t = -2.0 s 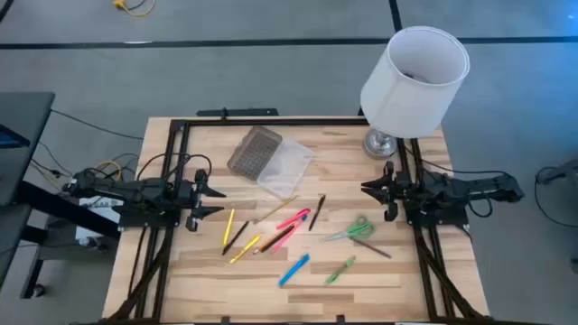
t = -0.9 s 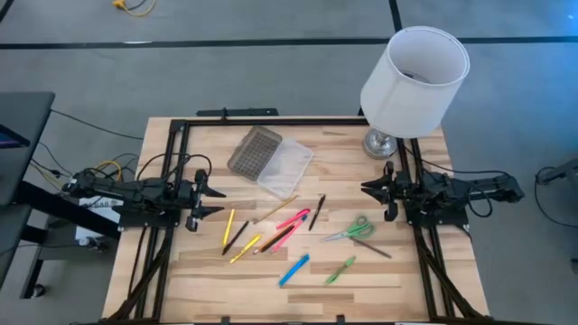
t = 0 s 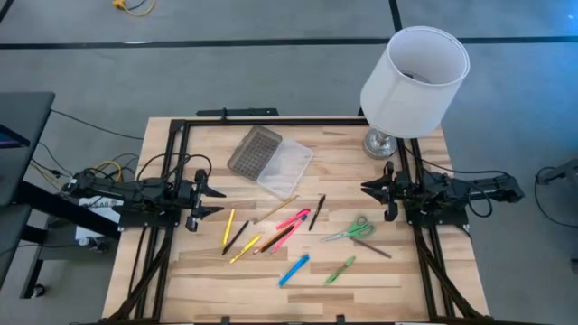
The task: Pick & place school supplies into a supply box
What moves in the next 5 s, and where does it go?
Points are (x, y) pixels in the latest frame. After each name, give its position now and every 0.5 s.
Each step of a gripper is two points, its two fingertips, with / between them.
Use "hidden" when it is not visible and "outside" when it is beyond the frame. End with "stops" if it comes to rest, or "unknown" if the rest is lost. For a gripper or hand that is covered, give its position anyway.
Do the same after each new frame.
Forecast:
robot's left gripper: (226, 197)/(225, 207) (226, 197)/(225, 207) (226, 197)/(225, 207) (226, 197)/(225, 207) (226, 197)/(225, 207) (226, 197)/(225, 207) (226, 197)/(225, 207) (226, 194)/(225, 204) (220, 171)/(223, 179) (213, 176)/(214, 188) (192, 168)/(194, 180)
robot's right gripper: (361, 189)/(361, 185) (361, 189)/(361, 185) (361, 189)/(361, 185) (361, 189)/(361, 185) (361, 189)/(361, 185) (361, 189)/(361, 185) (361, 189)/(361, 185) (361, 189)/(361, 185) (368, 180)/(368, 176) (385, 168)/(385, 164) (389, 161)/(390, 157)

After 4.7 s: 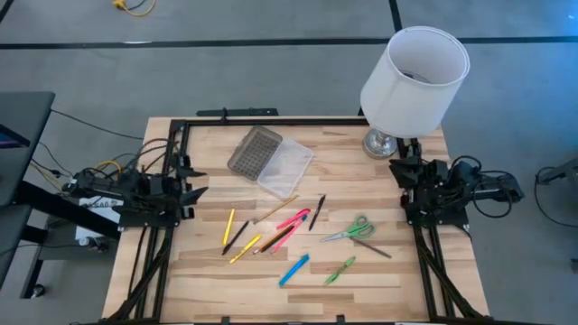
robot's left gripper: (205, 173)/(207, 185) (194, 162)/(196, 175) (251, 175)/(252, 188) (247, 189)/(249, 199) (229, 203)/(233, 210) (223, 216)/(228, 222) (227, 219)/(233, 226) (226, 222)/(231, 229) (222, 225)/(227, 232) (222, 224)/(225, 229) (222, 228)/(222, 230)
robot's right gripper: (389, 165)/(389, 161) (381, 161)/(382, 156) (344, 173)/(345, 168) (325, 188)/(326, 183) (318, 194)/(318, 190) stops

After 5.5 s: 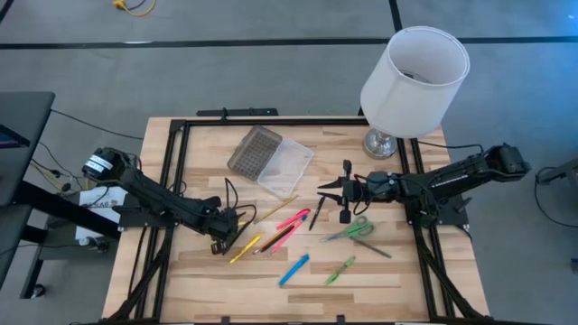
yellow pen: (228, 230) (228, 230) (229, 230) (231, 226) (247, 200) (272, 169) (281, 168) (285, 175) stops
robot's left gripper: (223, 226)/(224, 229) (223, 227)/(224, 229) (224, 226)/(224, 228) (227, 220)/(227, 221) (243, 200)/(243, 201) (278, 163)/(279, 164) (283, 167)/(284, 168) (283, 163)/(286, 170) (285, 179)/(285, 190) (274, 193)/(275, 204) (269, 192)/(271, 204)
robot's right gripper: (317, 193)/(317, 188) (317, 193)/(317, 188) (317, 193)/(317, 188) (317, 193)/(317, 188) (317, 193)/(317, 188) (317, 195)/(317, 191) (318, 199)/(319, 195) (320, 200)/(320, 196) (336, 215)/(336, 212) (324, 208)/(323, 205) (340, 220)/(340, 216)

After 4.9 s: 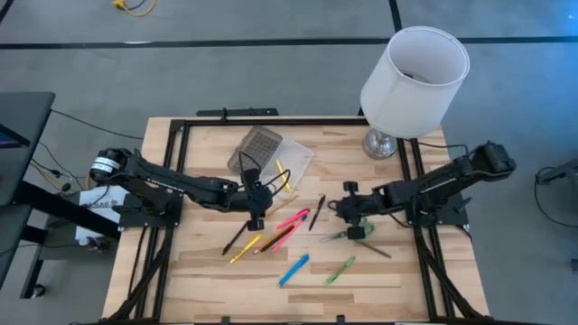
gray pencil: (370, 247) (370, 247) (370, 247) (372, 248) (372, 248) (372, 248) (371, 248) (363, 245) (357, 241) (355, 240) (341, 239)
robot's right gripper: (336, 216)/(336, 212) (361, 244)/(361, 241) (368, 247)/(369, 243) (373, 249)/(374, 246) (372, 248)/(373, 245) (372, 246)/(373, 245) (367, 248)/(367, 248) (361, 245)/(361, 244) (356, 240)/(356, 239) (355, 241)/(355, 240) (340, 243)/(340, 242)

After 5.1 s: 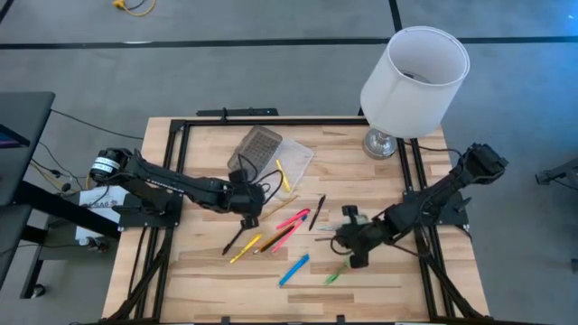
gray pencil: (338, 238) (316, 190) (297, 165) (291, 161) stops
robot's left gripper: (256, 193)/(259, 203) (242, 197)/(245, 207) (239, 196)/(243, 206) (235, 193)/(239, 203) (235, 193)/(239, 203) (235, 207)/(240, 217) (238, 225)/(242, 235) (236, 229)/(240, 238) (232, 230)/(236, 237) (232, 231)/(233, 234) (232, 231)/(233, 232)
robot's right gripper: (335, 238)/(335, 238) (309, 185)/(309, 185) (294, 165)/(294, 164) (291, 162)/(291, 161) (291, 165)/(289, 158) (296, 192)/(294, 183) (313, 225)/(310, 217) (321, 237)/(318, 229) (327, 244)/(326, 236) (331, 241)/(330, 233) (330, 238)/(329, 230)

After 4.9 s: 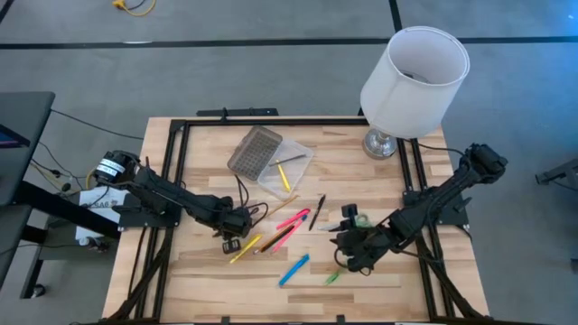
black pen: (232, 228) (232, 228) (232, 227) (232, 227) hidden (287, 162) stops
robot's left gripper: (232, 231)/(232, 233) (232, 231)/(232, 232) (236, 229)/(236, 230) (235, 228)/(235, 229) (256, 210)/(256, 211) (288, 170)/(288, 172) (290, 164)/(290, 165) (285, 157)/(287, 161) (283, 174)/(284, 181) (265, 201)/(265, 209) (249, 210)/(251, 218)
robot's right gripper: (330, 239)/(329, 232) (329, 236)/(328, 228) (330, 236)/(329, 228) (330, 236)/(329, 228) (329, 236)/(329, 228) (329, 236)/(329, 228) (331, 235)/(330, 227) (329, 229)/(328, 221) (327, 226)/(326, 218) (323, 221)/(322, 214) (321, 213)/(318, 206)

